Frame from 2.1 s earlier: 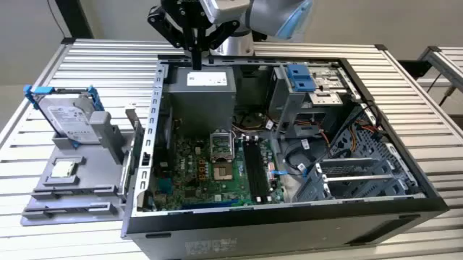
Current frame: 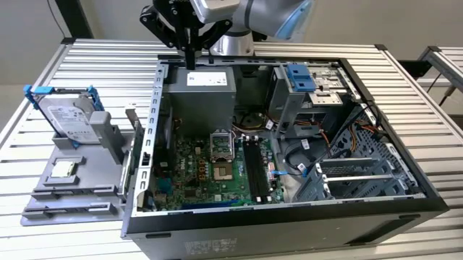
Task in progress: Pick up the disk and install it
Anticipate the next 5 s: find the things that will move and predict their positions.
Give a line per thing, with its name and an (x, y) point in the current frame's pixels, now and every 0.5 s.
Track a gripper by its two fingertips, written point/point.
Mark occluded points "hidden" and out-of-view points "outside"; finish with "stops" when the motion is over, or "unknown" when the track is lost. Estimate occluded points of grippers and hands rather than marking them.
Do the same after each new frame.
gripper: (191, 67)/(191, 67) (186, 66)/(186, 66) (180, 65)/(180, 65) (174, 64)/(174, 64) (169, 62)/(169, 62) (162, 60)/(162, 60) (156, 58)/(156, 58) (150, 56)/(150, 56) (142, 54)/(142, 54) (133, 53)/(133, 53) (123, 53)/(123, 53)

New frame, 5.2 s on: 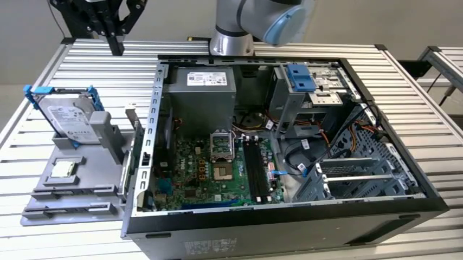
gripper: (119, 53)/(119, 53) (106, 53)/(106, 53) (93, 53)/(93, 53) (78, 52)/(78, 52) (63, 52)/(63, 52) (48, 53)/(48, 53) (33, 55)/(33, 55) (24, 59)/(24, 59) stops

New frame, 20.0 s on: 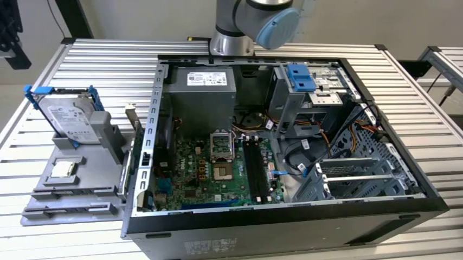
gripper: (20, 68)/(20, 68) (20, 67)/(20, 67) (20, 67)/(20, 67) (20, 67)/(20, 67) (20, 67)/(20, 67) (26, 45)/(2, 77) (27, 44)/(3, 76) (30, 43)/(7, 77) (34, 48)/(10, 82) (36, 51)/(13, 85) (39, 54)/(17, 88)

